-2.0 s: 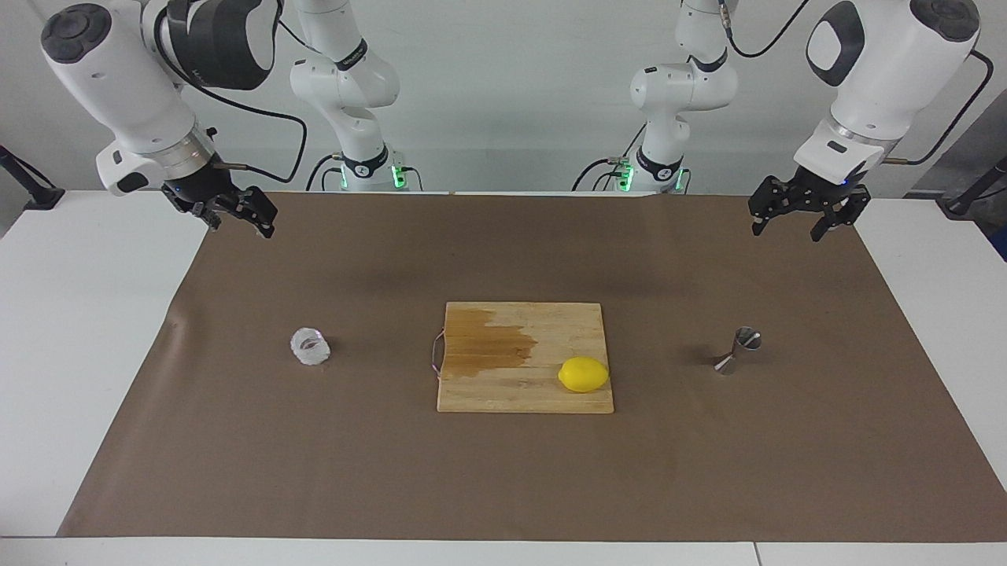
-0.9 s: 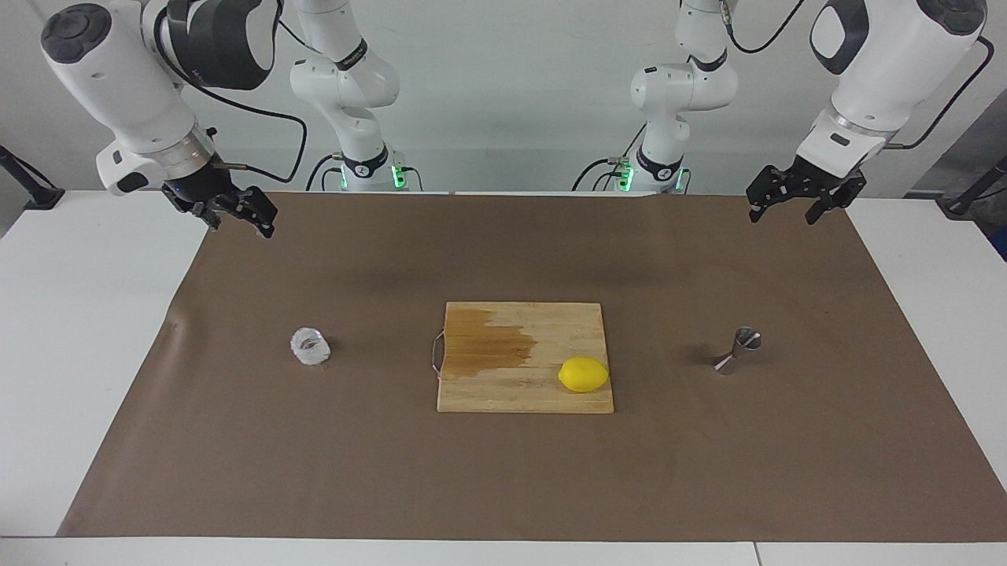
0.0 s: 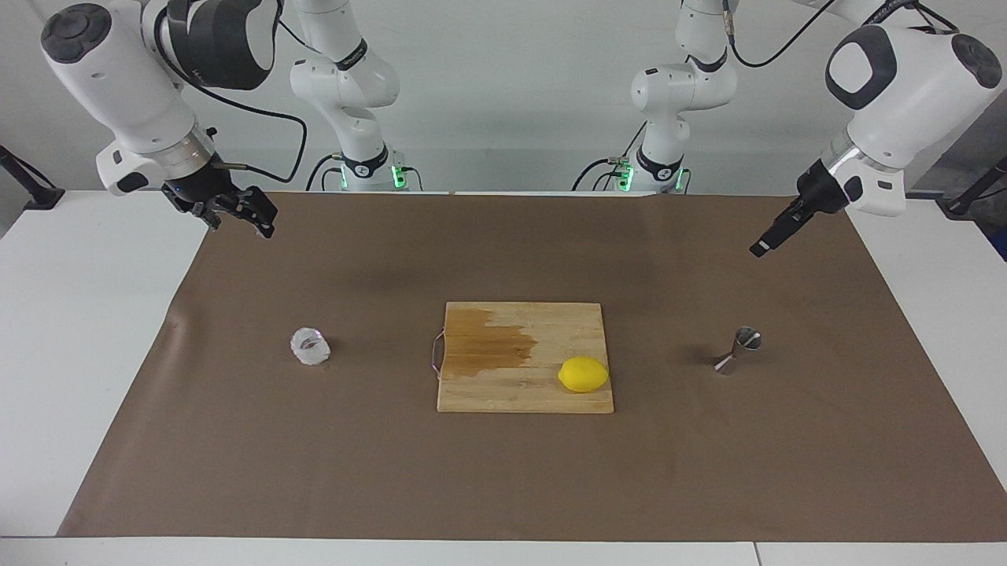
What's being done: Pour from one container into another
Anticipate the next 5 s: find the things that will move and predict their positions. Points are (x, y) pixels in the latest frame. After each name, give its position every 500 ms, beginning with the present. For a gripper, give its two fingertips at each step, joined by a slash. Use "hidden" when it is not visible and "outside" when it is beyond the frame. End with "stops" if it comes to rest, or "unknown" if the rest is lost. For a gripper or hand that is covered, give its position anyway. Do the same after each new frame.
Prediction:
robot's left gripper: (764, 280)/(771, 248) (793, 323)/(770, 284) (782, 348)/(755, 307) (770, 355)/(742, 316) (760, 355)/(733, 317) (758, 355)/(732, 317) (760, 355)/(732, 318) (758, 355)/(732, 319) (753, 353)/(734, 328) (751, 351)/(736, 333) (742, 343)/(727, 324)

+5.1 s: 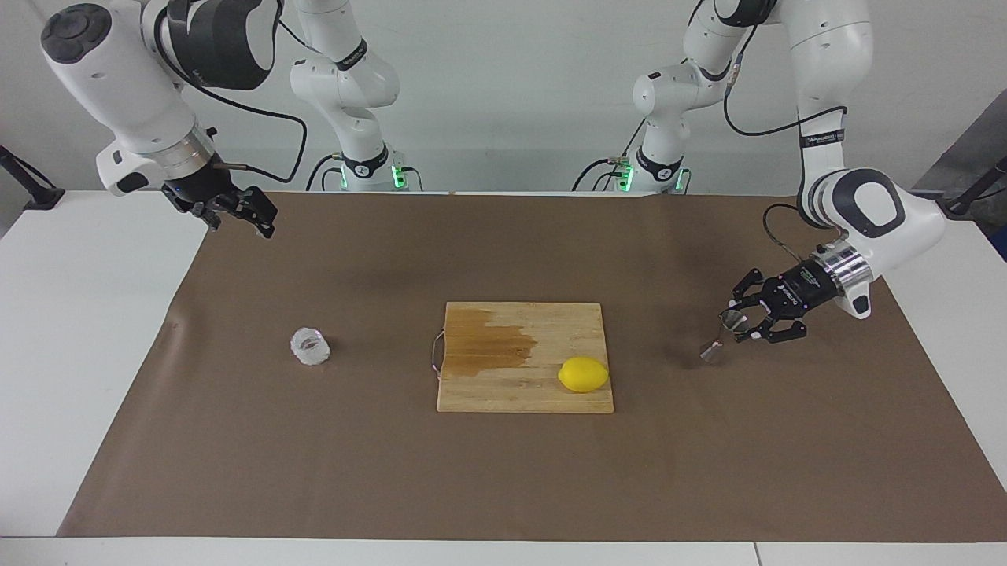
metal jigger: (724, 335) (696, 325) (596, 312) (537, 318) (511, 331) (505, 337) (500, 338) (488, 332) stops
robot's left gripper: (738, 339)/(724, 319) (670, 314)/(658, 292) (589, 320)/(575, 298) (549, 323)/(532, 304) (519, 339)/(503, 321) (513, 345)/(497, 328) (501, 342)/(486, 326) (493, 338)/(479, 322) (495, 339)/(480, 324) (498, 341)/(480, 323) (509, 344)/(478, 313)

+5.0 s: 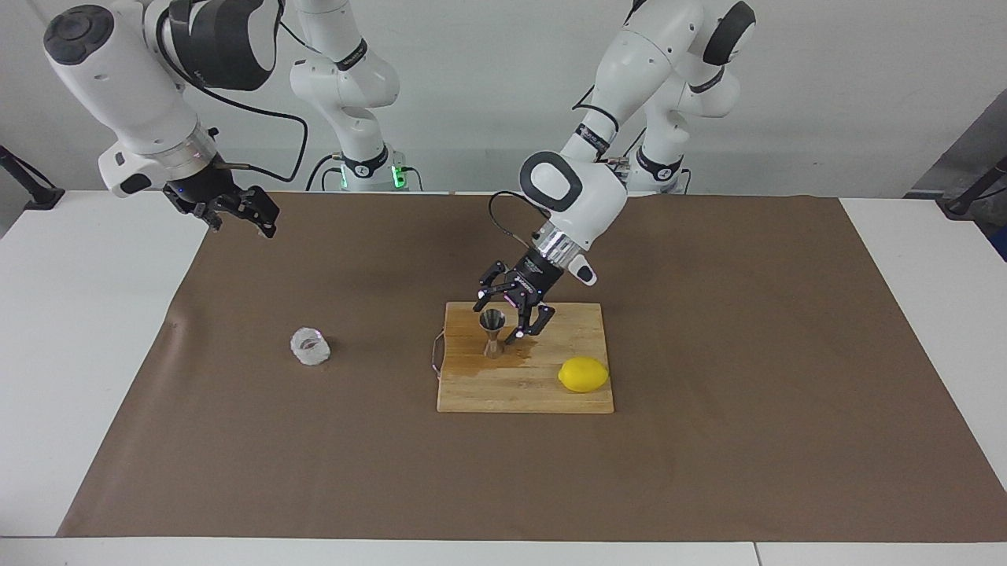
small translucent white cup: (310, 346) (310, 346) (310, 346) (310, 346) (310, 346) (310, 346) (310, 346) (310, 346) (311, 346) (320, 346) (373, 334)
robot's left gripper: (509, 344)/(478, 312) (513, 335)/(478, 303) (533, 351)/(502, 315) (531, 350)/(509, 314) (556, 339)/(554, 306) (597, 326)/(615, 300) (655, 308)/(695, 300) (697, 293)/(742, 286) (770, 257)/(823, 252) (780, 234)/(834, 229) (767, 223)/(819, 219)
robot's right gripper: (220, 227)/(271, 232) (212, 261)/(266, 240) (214, 285)/(252, 248) (230, 313)/(258, 272) (245, 330)/(266, 288) (270, 353)/(286, 313) (294, 375)/(311, 336) (312, 372)/(328, 334) (317, 367)/(327, 343) (327, 364)/(335, 343) (380, 358)/(388, 334)

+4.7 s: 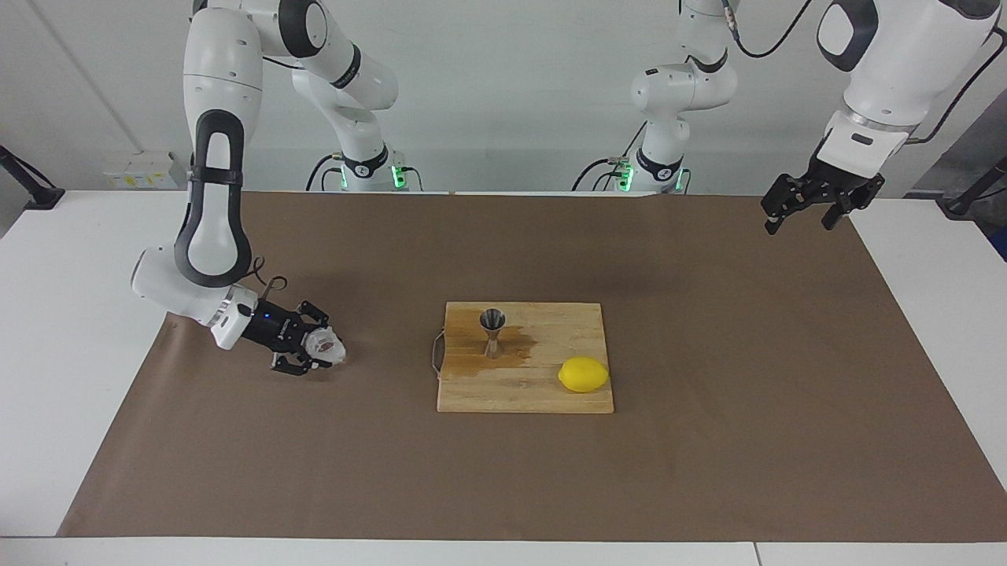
small translucent white cup: (324, 346) (398, 329) (442, 323) (464, 320) stops
robot's right gripper: (339, 366)/(347, 344) (404, 351)/(412, 326) (449, 347)/(454, 324) (461, 342)/(463, 321) (461, 342)/(459, 322) (463, 342)/(457, 323) (461, 341)/(455, 323) (464, 339)/(457, 322) stops

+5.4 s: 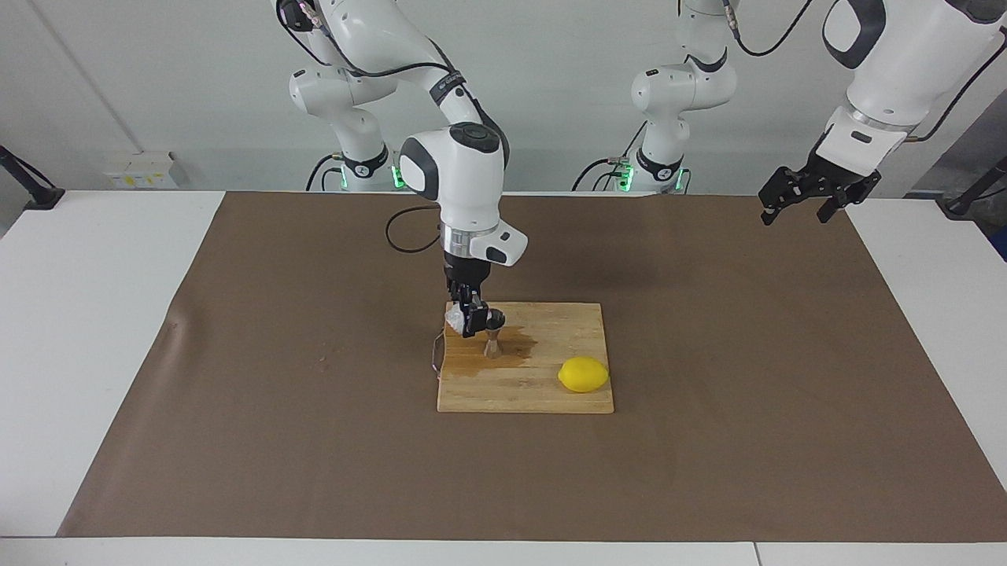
small translucent white cup: (464, 316) (464, 316) (467, 314) (471, 312) (445, 319) (377, 332) (322, 337) (316, 346) stops
robot's right gripper: (468, 337)/(459, 320) (468, 337)/(459, 320) (465, 338)/(459, 320) (471, 331)/(467, 313) (436, 346)/(438, 325) (375, 359)/(381, 338) (323, 359)/(329, 339) (321, 369)/(328, 347) (311, 366)/(325, 329) (296, 347)/(323, 309) (281, 323)/(323, 300)

